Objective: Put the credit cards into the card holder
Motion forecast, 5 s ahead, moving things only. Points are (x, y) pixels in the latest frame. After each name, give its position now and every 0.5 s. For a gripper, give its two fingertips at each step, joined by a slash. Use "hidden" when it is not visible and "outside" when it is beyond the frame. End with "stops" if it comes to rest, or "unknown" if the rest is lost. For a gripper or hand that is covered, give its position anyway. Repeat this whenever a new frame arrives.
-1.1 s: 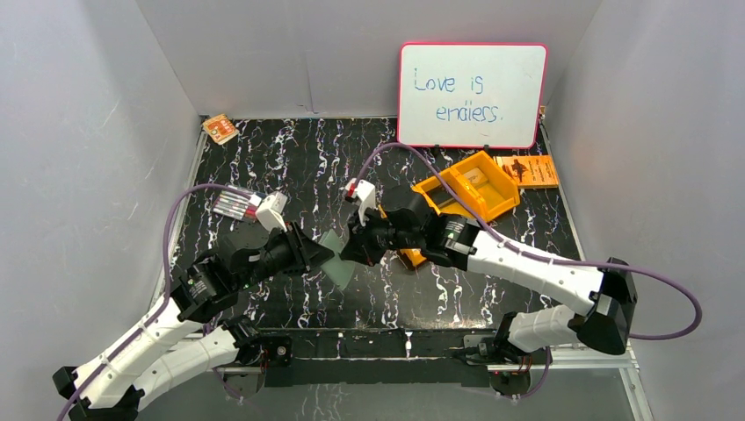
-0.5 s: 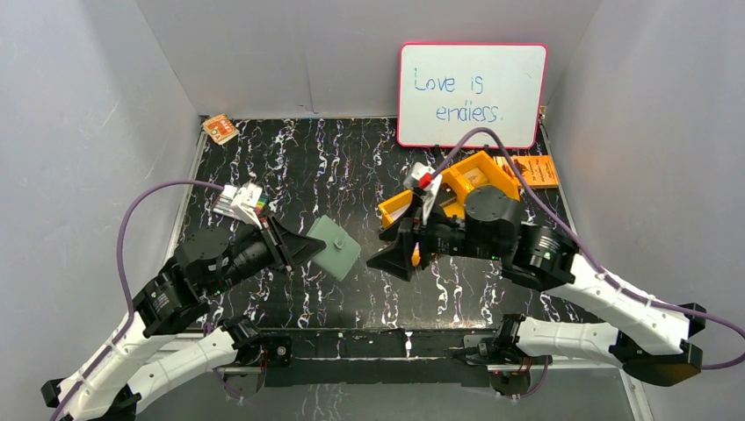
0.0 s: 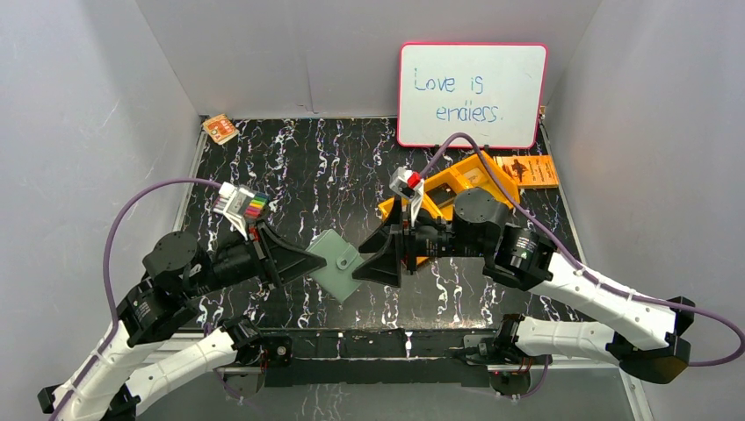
green card holder: (335, 265) (334, 263) (334, 248) (334, 234) (333, 236) (332, 240) (329, 243) (336, 243) (346, 240) stops
robot's left gripper: (325, 256)/(327, 258) (323, 255)/(324, 259) (315, 246)/(319, 264) (332, 237)/(336, 247) (335, 235)/(336, 240) (333, 238)/(334, 240) (330, 244)/(331, 245) (340, 242)/(344, 242) (343, 237)/(347, 236) (348, 236)/(351, 235) (345, 245)/(350, 242)
robot's right gripper: (351, 272)/(358, 249) (340, 276)/(340, 267) (344, 260)/(345, 257) (339, 247)/(340, 244) (338, 250)/(339, 247) (339, 257)/(340, 247) (351, 259)/(359, 236) (365, 239)/(389, 228) (388, 255)/(414, 247) (391, 260)/(418, 253) (389, 263)/(415, 256)

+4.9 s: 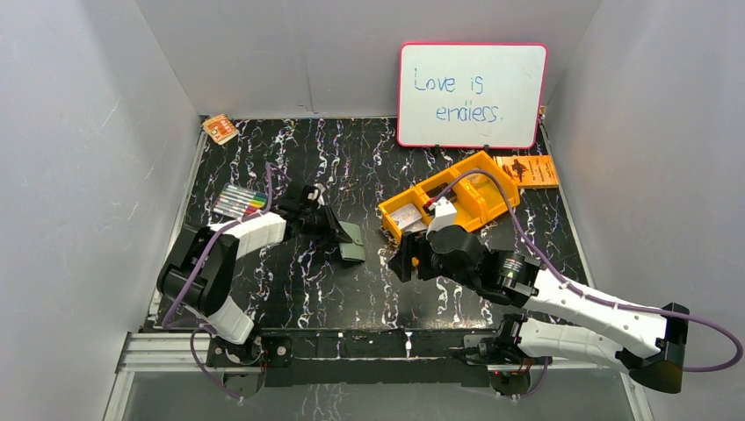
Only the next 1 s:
robot's left gripper: (347, 243)/(350, 241) (338, 251)/(347, 246) (328, 251)/(341, 245)

